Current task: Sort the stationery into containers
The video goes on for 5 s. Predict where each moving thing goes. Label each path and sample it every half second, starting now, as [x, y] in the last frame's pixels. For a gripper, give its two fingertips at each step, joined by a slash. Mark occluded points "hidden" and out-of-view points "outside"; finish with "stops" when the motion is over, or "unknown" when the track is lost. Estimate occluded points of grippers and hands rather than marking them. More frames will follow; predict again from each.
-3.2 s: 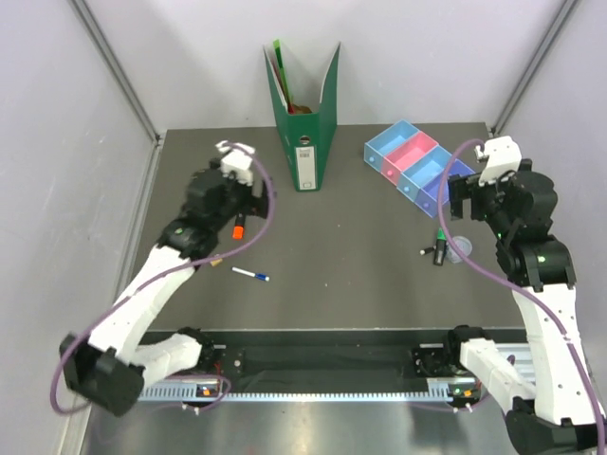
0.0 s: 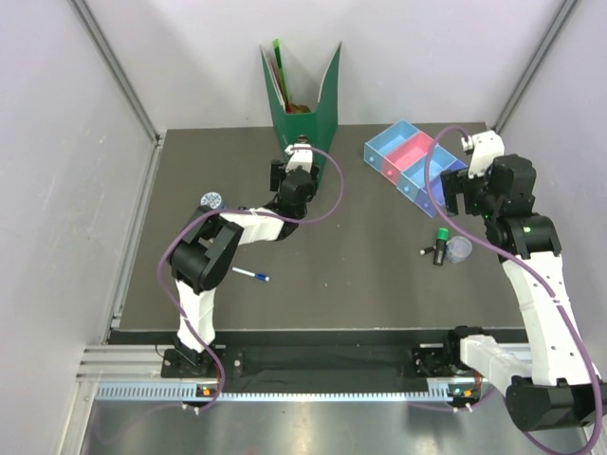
green ring binder: [303, 121] [303, 121] [303, 121] [303, 120] [305, 120] [302, 120] [293, 120] [280, 121] [267, 122] [253, 122] [240, 123]
robot's left gripper: [280, 172]/[305, 174] [286, 174]/[314, 177] [291, 168]/[322, 172] [291, 163]/[321, 165] [290, 160]/[311, 161] [284, 160]/[307, 160] [269, 162]/[292, 161] [258, 161]/[281, 160] [249, 166]/[272, 164] [236, 165]/[260, 163] [223, 173]/[247, 170]

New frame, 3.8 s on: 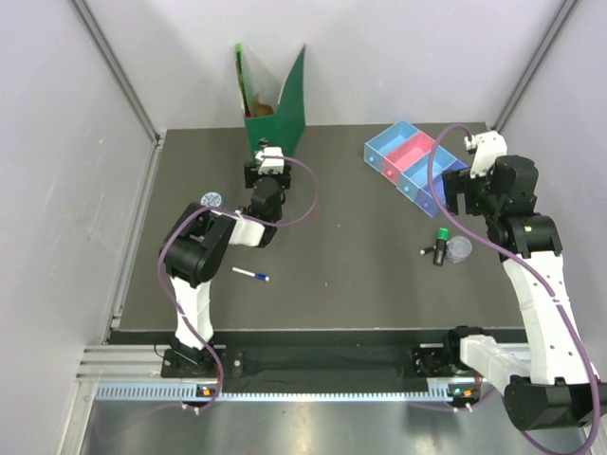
green ring binder: [273, 121] [260, 122] [246, 122] [233, 123] [221, 123] [217, 123] stops
robot's left gripper: [253, 165]/[277, 164] [243, 165]/[266, 163] [231, 170]/[255, 168] [214, 172]/[238, 169] [203, 169]/[227, 166] [197, 167]/[221, 164] [197, 167]/[221, 164] [196, 168]/[226, 166] [196, 169]/[226, 168] [197, 186]/[228, 188] [207, 182]/[238, 196]
robot's right gripper: [452, 195]/[494, 186] [452, 194]/[494, 186] [451, 193]/[492, 184] [450, 194]/[491, 185] [449, 196]/[489, 187] [449, 196]/[490, 187] [449, 196]/[490, 187] [449, 196]/[490, 187] [448, 197]/[488, 187] [447, 192]/[488, 182] [430, 207]/[465, 188]

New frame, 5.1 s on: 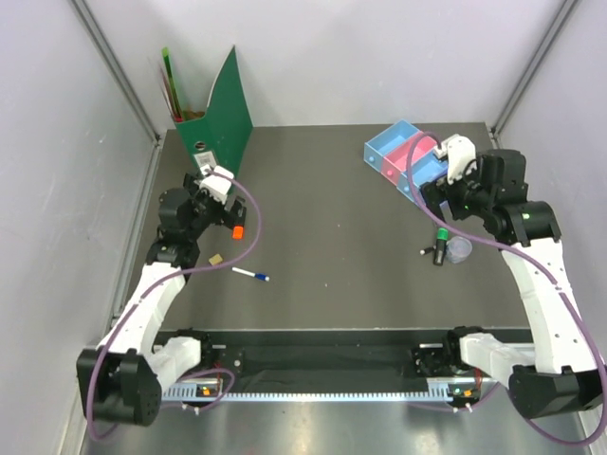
blue, pink and purple organizer tray: [418, 168] [418, 168] [418, 168] [418, 168] [416, 169] [398, 173] [369, 179] [343, 183] [338, 183] stops
robot's left gripper: [210, 183]/[240, 201] [214, 194]/[241, 218] [210, 191]/[236, 218] [210, 179]/[236, 207] [210, 176]/[236, 202] [210, 173]/[236, 199] [206, 173]/[234, 200] [201, 185]/[231, 209] [198, 188]/[229, 209] [196, 193]/[228, 213] [194, 201]/[226, 213]
robot's right gripper: [428, 208]/[462, 188] [408, 194]/[436, 178] [405, 153]/[429, 151] [405, 167]/[426, 167] [405, 167]/[417, 166] [387, 177]/[398, 173] [360, 185]/[371, 180] [332, 186]/[342, 180] [333, 187]/[340, 183] [325, 191]/[346, 177] [334, 157]/[362, 140]

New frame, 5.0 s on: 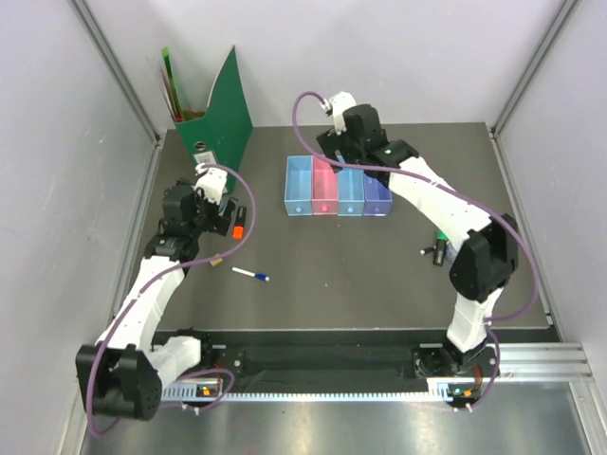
small jar with blue-and-white lid: [214, 206] [214, 206] [214, 206] [214, 206] [214, 206] [215, 206] [217, 208] [221, 211] [237, 204] [281, 172] [301, 159]
robot's left gripper: [194, 201]/[226, 213] [198, 210]/[228, 216] [202, 205]/[231, 210] [201, 202]/[230, 208] [200, 204]/[229, 210] [204, 204]/[224, 208] [205, 204]/[225, 209] [207, 207]/[227, 213] [223, 198]/[242, 209] [272, 162]/[288, 174] [291, 149]/[306, 162]
robot's right gripper: [334, 157]/[362, 140] [353, 154]/[383, 135] [358, 158]/[388, 139] [359, 160]/[389, 140] [359, 160]/[389, 141] [359, 161]/[389, 141] [359, 161]/[389, 141] [359, 160]/[389, 141] [370, 155]/[403, 136] [402, 147]/[437, 133] [405, 149]/[441, 135]

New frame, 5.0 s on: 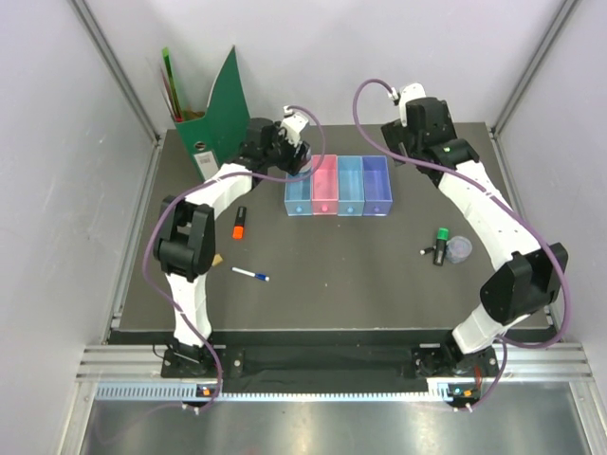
robot's left gripper: [291, 149]/[306, 161] [289, 149]/[305, 161] [289, 149]/[305, 162] [289, 161]/[303, 173] [292, 160]/[306, 173] [289, 152]/[309, 171] [241, 163]/[265, 186] [232, 233]/[245, 259] [217, 250]/[226, 275] [215, 250]/[222, 267] [218, 256]/[220, 261]
robot's right gripper: [405, 149]/[441, 135] [405, 150]/[441, 136] [405, 150]/[441, 136] [404, 150]/[441, 136] [404, 150]/[440, 136] [402, 151]/[439, 137] [407, 147]/[445, 133] [411, 152]/[450, 137] [411, 157]/[449, 141] [411, 159]/[449, 143] [410, 189]/[443, 168]

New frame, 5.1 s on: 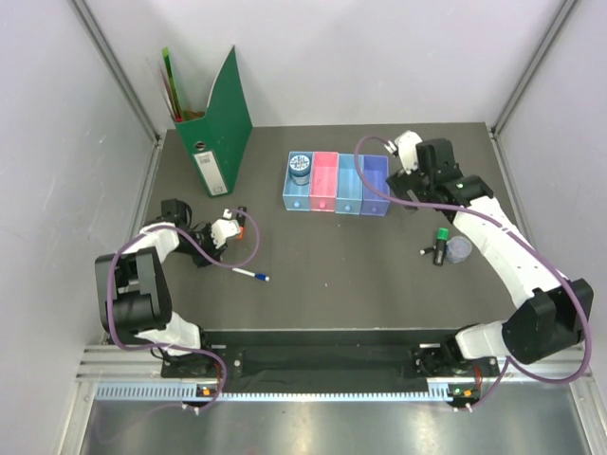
small tan eraser: hidden [231, 207] [274, 177] [297, 157] hidden hidden hidden hidden hidden hidden hidden
clear round plastic tub: [458, 249] [458, 249] [458, 249] [458, 249] [458, 249] [458, 249] [457, 250] [455, 227] [454, 184] [416, 157] [391, 151]
robot's left gripper: [218, 256]/[220, 261] [222, 223]/[225, 228] [276, 169]/[280, 174] [299, 151]/[303, 156] [300, 162]/[304, 166] [301, 167]/[305, 171] [301, 171]/[304, 175] [300, 177]/[303, 182] [300, 178]/[303, 183] [300, 184]/[303, 189] [297, 175]/[308, 191]
robot's right gripper: [412, 196]/[443, 175] [424, 220]/[456, 204] [427, 237]/[456, 225] [445, 240]/[476, 232] [447, 252]/[478, 245] [451, 252]/[475, 246] [451, 250]/[470, 246] [455, 241]/[474, 237] [453, 188]/[473, 182] [411, 157]/[429, 150] [378, 160]/[393, 151]

